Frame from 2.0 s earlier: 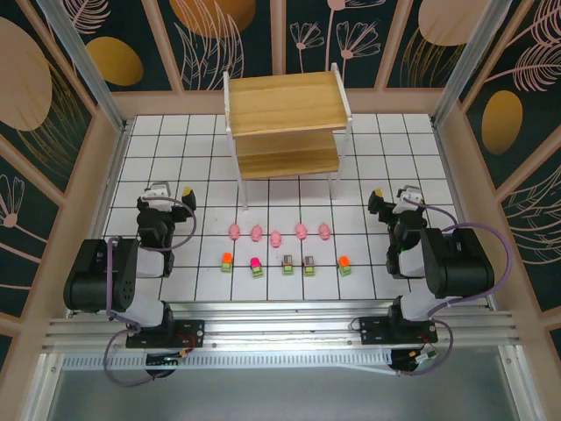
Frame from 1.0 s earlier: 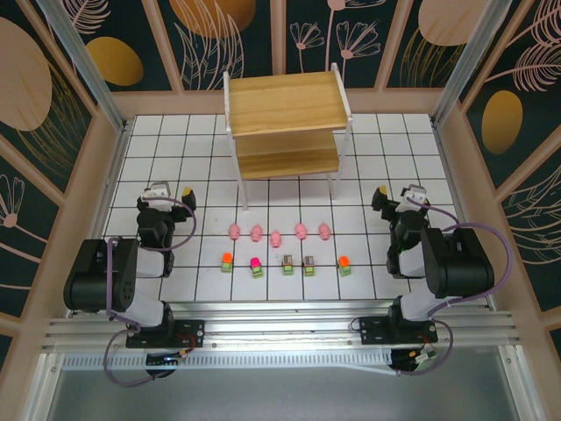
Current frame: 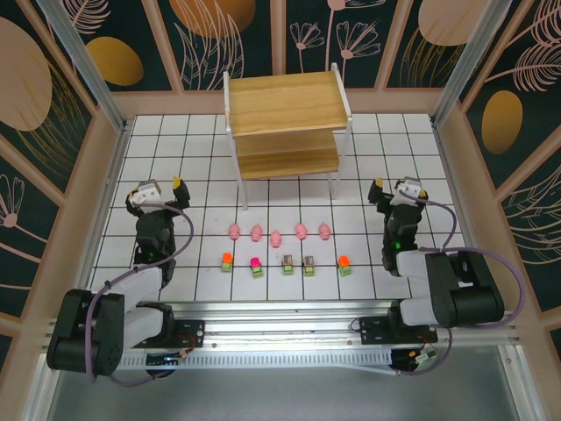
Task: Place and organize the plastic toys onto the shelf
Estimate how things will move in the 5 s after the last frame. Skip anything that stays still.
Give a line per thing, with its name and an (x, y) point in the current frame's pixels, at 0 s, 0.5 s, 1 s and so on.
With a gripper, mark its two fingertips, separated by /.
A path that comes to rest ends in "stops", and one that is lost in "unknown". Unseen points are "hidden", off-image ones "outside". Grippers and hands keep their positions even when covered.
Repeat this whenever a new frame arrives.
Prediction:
robot's left gripper: (141, 187)/(173, 178) (165, 184)/(197, 175) (211, 201)/(244, 203) (223, 221)/(255, 224) (224, 224)/(255, 227) (227, 226)/(260, 230) (227, 227)/(260, 232) stops
robot's right gripper: (383, 180)/(414, 187) (382, 166)/(411, 183) (334, 209)/(367, 214) (325, 246)/(353, 247) (329, 262)/(352, 263) (333, 265)/(352, 266) (333, 271)/(351, 272) (332, 270)/(348, 271) (335, 269)/(348, 270) (338, 268)/(346, 269) (334, 255)/(341, 255)

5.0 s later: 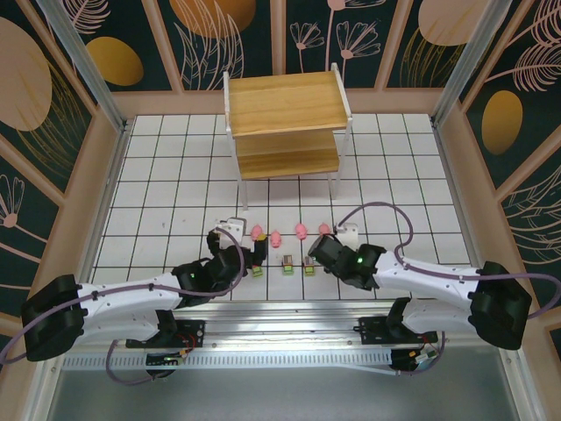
robot's left gripper: (228, 229)/(261, 235) (232, 226)/(265, 234) (246, 227)/(276, 238) (242, 226)/(272, 236) (239, 228)/(269, 237) (237, 228)/(267, 238) (237, 228)/(266, 237) (235, 227)/(265, 236) (235, 227)/(265, 236) (234, 227)/(264, 236) (239, 228)/(269, 237)
robot's right gripper: (334, 255)/(341, 256) (327, 215)/(334, 215) (325, 181)/(332, 181) (324, 167)/(330, 167) (320, 164)/(327, 164) (323, 163)/(329, 162) (321, 163)/(329, 163) (318, 162)/(330, 162) (317, 163)/(331, 162) (317, 165)/(331, 165) (310, 195)/(323, 194)

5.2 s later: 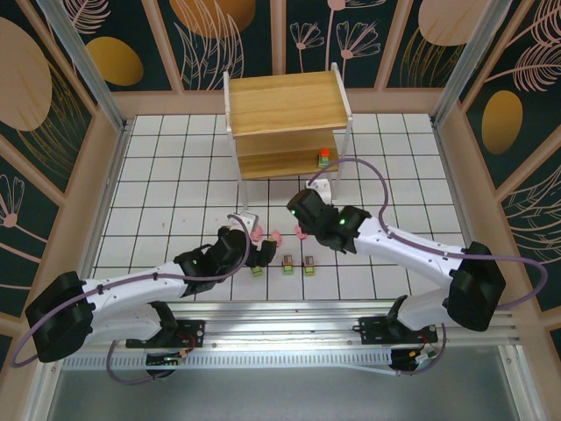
robot's left gripper: (241, 230)/(271, 240) (233, 236)/(262, 243) (224, 240)/(254, 245) (220, 243)/(250, 247) (219, 244)/(249, 249) (219, 244)/(249, 249) (219, 245)/(249, 250) (219, 245)/(249, 250) (221, 243)/(250, 249) (230, 239)/(258, 249) (229, 240)/(256, 250)
robot's right gripper: (308, 213)/(321, 212) (305, 248)/(317, 247) (306, 261)/(320, 260) (304, 265)/(320, 265) (305, 269)/(319, 269) (305, 270)/(317, 269) (305, 269)/(317, 269) (307, 270)/(315, 270) (306, 262)/(314, 261) (306, 245)/(314, 245) (309, 212)/(318, 212)

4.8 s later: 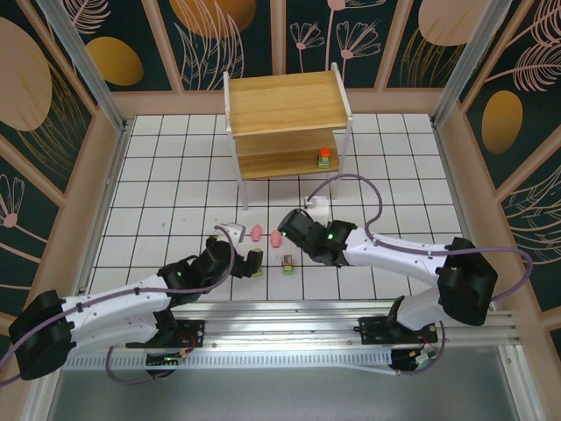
robot's right gripper: (309, 227)/(317, 227) (311, 191)/(319, 191) (306, 175)/(314, 175) (305, 165)/(313, 165) (303, 162)/(311, 162) (302, 163)/(310, 163) (301, 163)/(312, 163) (301, 163)/(313, 162) (302, 163)/(316, 162) (304, 165)/(318, 164) (301, 170)/(315, 169)

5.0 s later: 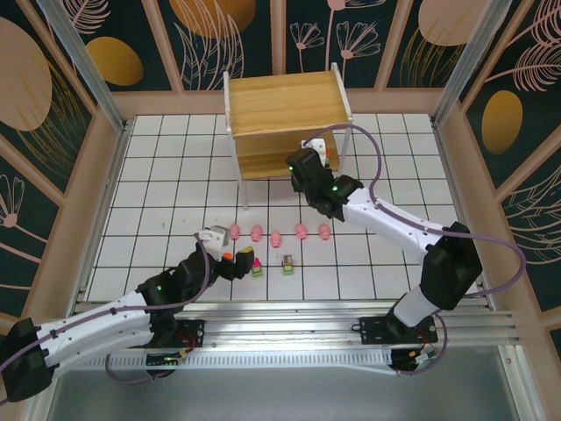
robot's right gripper: (301, 170)/(315, 169) (290, 202)/(304, 200) (283, 244)/(297, 243) (289, 263)/(303, 262) (285, 266)/(300, 265) (281, 268)/(296, 267) (280, 267)/(295, 266) (281, 266)/(295, 266) stops

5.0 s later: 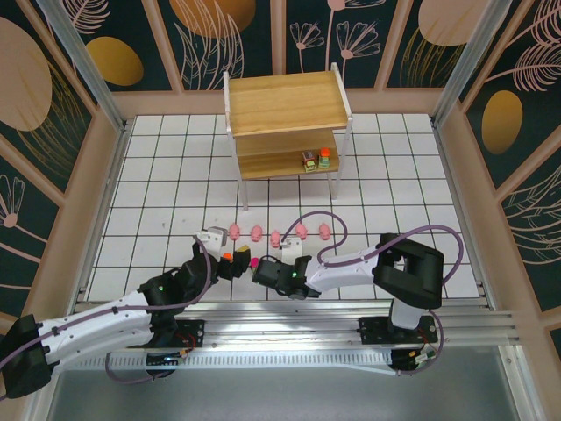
robot's right gripper: (285, 267)/(293, 266) (291, 255)/(299, 255) (299, 231)/(307, 231) (298, 201)/(307, 201) (291, 180)/(300, 179) (290, 167)/(298, 166) (289, 165)/(297, 165) stops

